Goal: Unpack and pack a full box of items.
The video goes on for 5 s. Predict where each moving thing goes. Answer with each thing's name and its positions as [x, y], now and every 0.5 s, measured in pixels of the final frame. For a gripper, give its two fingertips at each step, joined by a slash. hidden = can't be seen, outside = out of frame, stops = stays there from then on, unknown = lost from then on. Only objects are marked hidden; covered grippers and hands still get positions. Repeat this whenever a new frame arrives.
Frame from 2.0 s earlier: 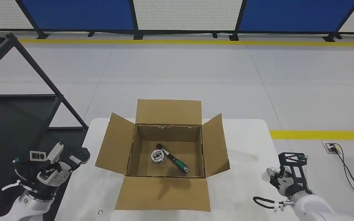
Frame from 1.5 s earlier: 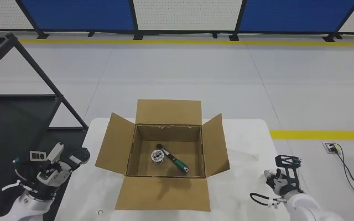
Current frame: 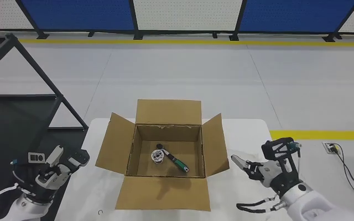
round metal part with holes: [158, 156] [158, 156] [158, 156] [158, 156] hidden hidden hidden hidden hidden [153, 146] [153, 138]
robot's left gripper: [86, 152]/[58, 148] [86, 153]/[59, 149] [84, 155]/[58, 149] [86, 165]/[60, 159] [90, 165]/[65, 159] [94, 167]/[71, 161] [90, 166]/[64, 160] [88, 166]/[63, 160] [87, 167]/[61, 161] [92, 167]/[68, 161] [101, 166]/[80, 159]
robot's right gripper: [231, 158]/[269, 144] [226, 157]/[263, 142] [177, 158]/[208, 129] [145, 161]/[172, 136] [145, 162]/[172, 137] [141, 158]/[168, 140] [144, 160]/[171, 145] [144, 162]/[170, 149] [152, 159]/[162, 154] [149, 147]/[159, 142] [149, 141]/[159, 136]

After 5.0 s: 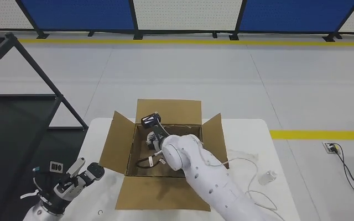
round metal part with holes: [153, 138] [174, 145] [188, 144] [210, 149] [247, 165] [247, 176] [245, 179] [243, 182] stops
robot's left gripper: [101, 166]/[80, 159] [87, 162]/[64, 153] [86, 162]/[63, 153] [87, 163]/[63, 152] [91, 161]/[69, 150] [90, 163]/[67, 153] [88, 164]/[64, 154] stops
robot's right gripper: [149, 141]/[159, 136] [171, 150]/[183, 142] [171, 150]/[183, 142] [218, 145]/[231, 140] [249, 163]/[262, 163] [242, 176]/[253, 177] [238, 179]/[250, 180] [235, 180]/[251, 181] [231, 175]/[258, 177] [224, 158]/[258, 147] [217, 158]/[253, 144]

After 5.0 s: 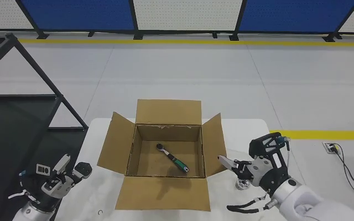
robot's left gripper: [89, 165]/[66, 155] [87, 162]/[64, 151] [77, 165]/[49, 155] [80, 166]/[52, 157] [81, 168]/[53, 157] [81, 169]/[53, 159] [81, 171]/[52, 161] [87, 170]/[66, 162] [102, 165]/[98, 159] [106, 160]/[106, 159] [103, 163]/[103, 163]
robot's right gripper: [217, 158]/[253, 144] [174, 154]/[205, 125] [157, 147]/[182, 126] [157, 151]/[182, 131] [157, 162]/[179, 141] [159, 162]/[176, 147] [158, 161]/[179, 146] stops

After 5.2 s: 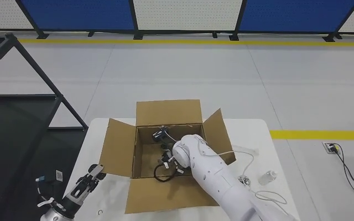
open cardboard box: [169, 154] [164, 157] [162, 158] stops
green-handled ratchet wrench: [176, 158] [175, 160] [175, 162] [173, 164] [172, 163] [168, 155] [164, 152] [162, 151] [163, 151] [169, 156] [176, 162]
robot's left gripper: [102, 165]/[102, 165] [96, 167]/[96, 167] [95, 170]/[95, 169] [95, 170]/[94, 170] [95, 170]/[94, 170] [96, 172]/[90, 167] [95, 174]/[85, 167] [95, 173]/[85, 166] [94, 173]/[84, 165] stops
robot's right gripper: [158, 162]/[181, 145] [161, 166]/[183, 148] [164, 165]/[176, 155] [168, 166]/[174, 160] [168, 162]/[169, 161] [162, 154]/[163, 153] [160, 152]/[161, 151] [161, 151]/[161, 150] [161, 151]/[162, 151] [168, 159]/[169, 158] [173, 159]/[174, 158]

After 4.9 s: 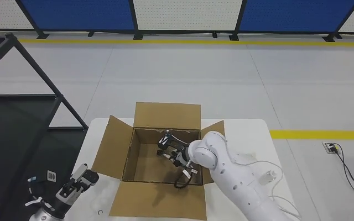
green-handled ratchet wrench: [175, 161] [178, 164] [179, 165] [179, 166] [179, 166] [179, 167] [175, 163] [168, 158] [176, 161] [198, 163] [220, 164]
robot's left gripper: [94, 173]/[84, 165] [90, 173]/[78, 165] [91, 172]/[78, 165] [87, 171]/[72, 162] [86, 171]/[71, 163] [85, 172]/[70, 164] [85, 172]/[70, 165] [91, 172]/[78, 164] [93, 171]/[80, 163] [97, 173]/[86, 163] [105, 169]/[96, 159]
robot's right gripper: [173, 159]/[173, 158] [176, 161]/[177, 160] [171, 167]/[181, 154] [165, 170]/[184, 148] [171, 171]/[184, 156] [174, 171]/[180, 163] [173, 163]/[174, 162] [161, 154]/[162, 153] [167, 162]/[167, 161] [162, 159]/[163, 158] [194, 164]/[195, 162]

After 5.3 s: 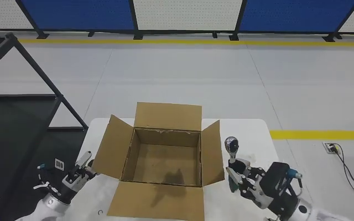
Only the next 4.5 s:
green-handled ratchet wrench: [233, 165] [264, 187] [264, 187] [260, 214] [257, 204] [250, 196] [226, 198] [226, 197] stops
robot's left gripper: [100, 163]/[88, 152] [85, 155]/[69, 144] [85, 156]/[69, 144] [85, 156]/[69, 144] [85, 156]/[69, 144] [86, 155]/[70, 144] [80, 156]/[63, 144] [79, 156]/[62, 145] [78, 157]/[60, 146] [77, 158]/[58, 146]
robot's right gripper: [228, 165]/[229, 164] [259, 186]/[260, 185] [259, 186]/[260, 185] [256, 216]/[257, 216] [253, 194]/[254, 194] [246, 193]/[247, 193] [224, 196]/[224, 196] [224, 193]/[224, 193] [224, 192]/[227, 193] [221, 188]/[233, 192]

